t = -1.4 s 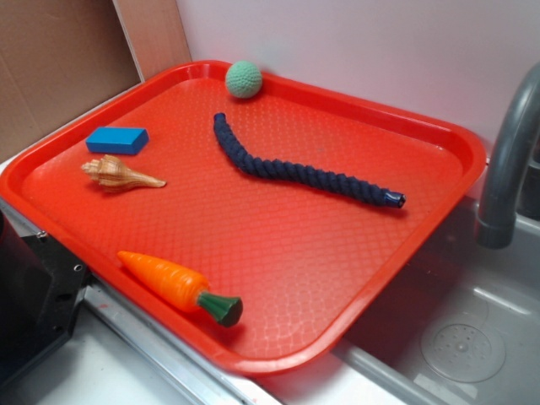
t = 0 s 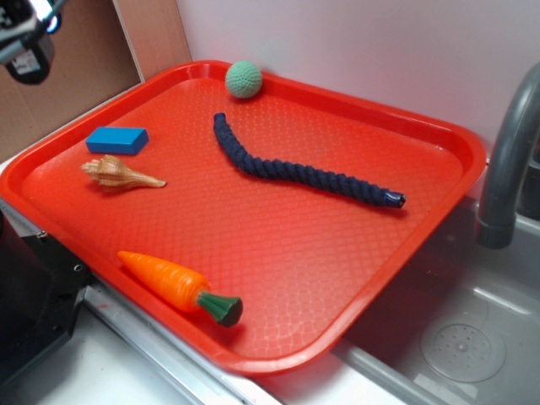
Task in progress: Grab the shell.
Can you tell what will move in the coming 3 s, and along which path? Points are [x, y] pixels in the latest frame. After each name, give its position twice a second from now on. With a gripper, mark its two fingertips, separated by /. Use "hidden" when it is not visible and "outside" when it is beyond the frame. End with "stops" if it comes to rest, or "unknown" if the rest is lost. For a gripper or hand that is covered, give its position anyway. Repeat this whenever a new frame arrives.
tan spiral seashell: [118, 175] [118, 175] [118, 175] [119, 175] [124, 175] [127, 157] [143, 89]
robot's right gripper: [56, 29]/[54, 66] [103, 79]/[89, 119] [117, 123]/[102, 165] [119, 161]/[106, 205] [128, 166]/[120, 202] [122, 159]/[128, 192] [135, 95]/[159, 117]

